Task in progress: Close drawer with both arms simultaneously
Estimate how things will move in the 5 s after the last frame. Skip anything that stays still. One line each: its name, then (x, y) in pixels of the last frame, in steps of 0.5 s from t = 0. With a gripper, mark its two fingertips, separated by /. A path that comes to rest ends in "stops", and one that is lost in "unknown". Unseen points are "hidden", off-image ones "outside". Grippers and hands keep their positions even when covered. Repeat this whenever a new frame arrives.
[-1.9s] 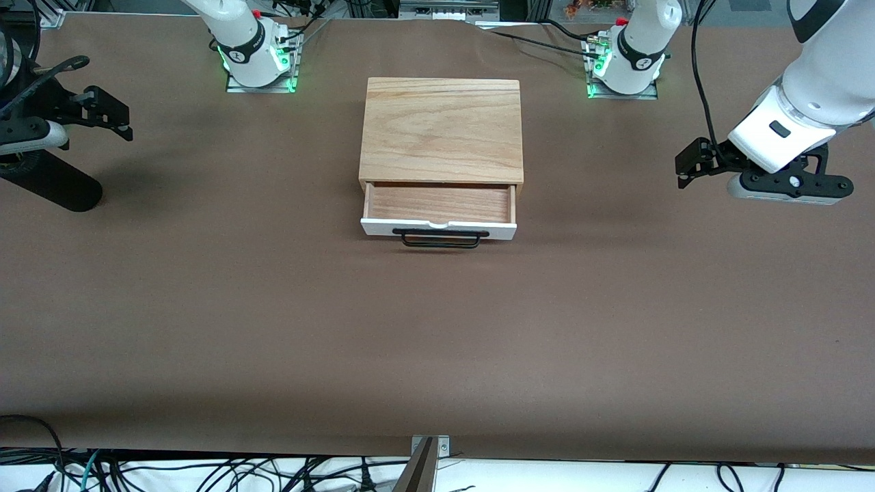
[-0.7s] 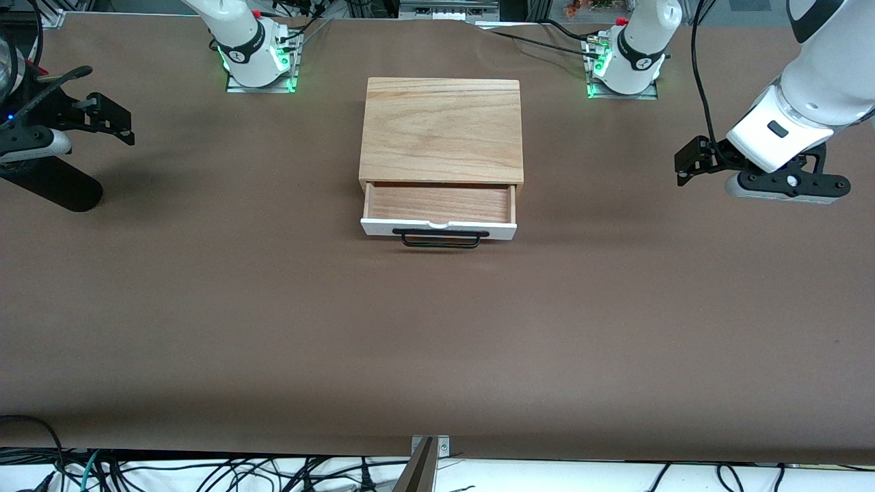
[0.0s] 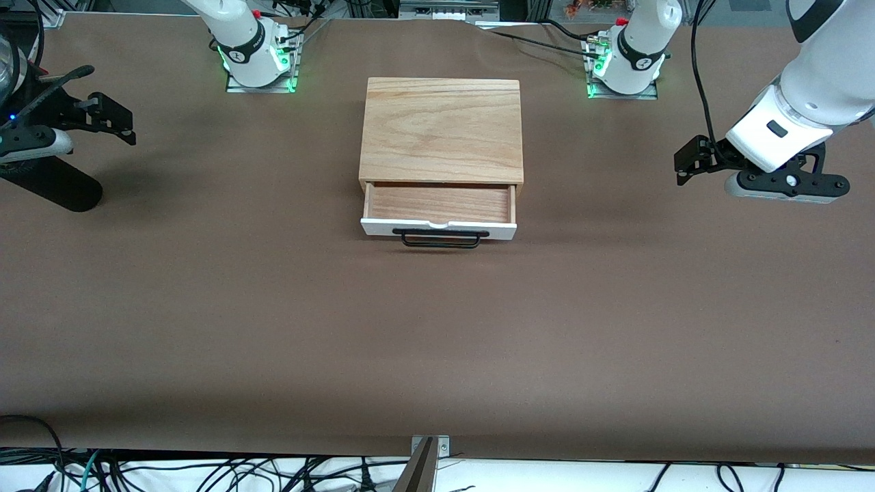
robot's right gripper: (73, 148)/(131, 140) (74, 148)/(131, 140) (73, 148)/(131, 140) (71, 149)/(129, 141) (75, 151)/(132, 143) (115, 158)/(167, 143) (199, 182)/(237, 164) (278, 207)/(303, 186) (310, 217)/(325, 195) (334, 241)/(338, 222) (361, 247)/(361, 229)

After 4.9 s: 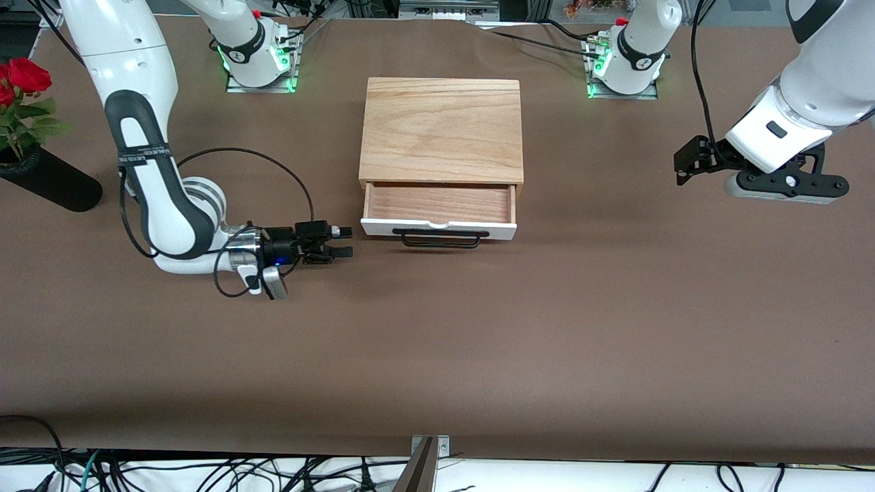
robot's left gripper: (681, 179)/(736, 184) (681, 179)/(736, 184) (681, 179)/(736, 184) (681, 179)/(736, 184) (681, 179)/(736, 184) (681, 179)/(736, 184) (678, 179)/(733, 184) (623, 202)/(669, 211) (528, 253)/(559, 261) (478, 250)/(495, 263) (469, 252)/(476, 262)
robot's right gripper: (354, 250)/(354, 232) (389, 238)/(387, 219) (400, 238)/(397, 220) (413, 240)/(411, 225) (416, 238)/(415, 227) (413, 241)/(412, 233) (413, 242)/(413, 234) stops

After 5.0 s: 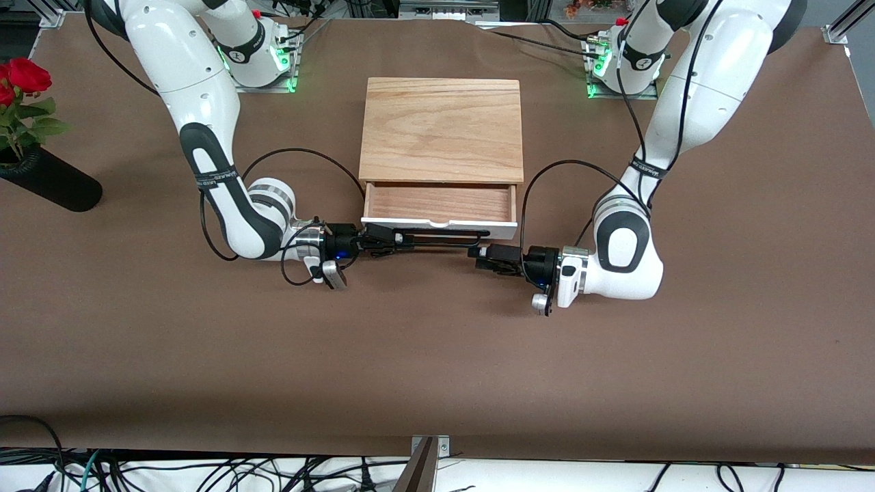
white-front wooden drawer: (439, 183) (439, 183) (439, 183) (439, 183) (439, 181) (439, 175) (439, 164) (440, 152) (440, 147) stops
robot's left gripper: (469, 251)/(476, 262) (461, 238)/(463, 246) (459, 238)/(460, 240) (459, 237)/(459, 240) (457, 233)/(458, 236) (456, 229)/(456, 231) (454, 219)/(454, 220) (446, 200)/(446, 200) (446, 194)/(446, 194) (446, 197)/(445, 202) (465, 230)/(466, 242)
robot's right gripper: (416, 242)/(416, 239) (416, 242)/(416, 239) (416, 242)/(416, 239) (416, 242)/(416, 239) (416, 240)/(416, 237) (416, 235)/(415, 232) (415, 224)/(414, 221) (416, 206)/(416, 202) (417, 201)/(416, 197) (419, 197)/(419, 191) (406, 212)/(408, 190)

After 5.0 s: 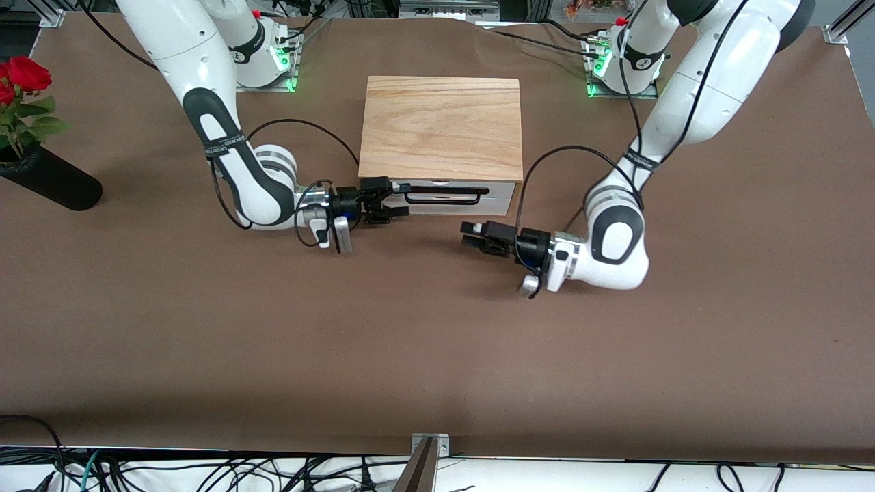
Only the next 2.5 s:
robot's left gripper: (462, 227)/(463, 238) (501, 262)/(513, 277) (549, 279)/(572, 301) (629, 273)/(665, 298) (694, 212)/(746, 222) (701, 172)/(756, 177)
robot's right gripper: (410, 209)/(411, 188) (335, 237)/(344, 213) (216, 217)/(243, 193) (116, 183)/(162, 163) (93, 180)/(142, 162) (90, 180)/(140, 162)

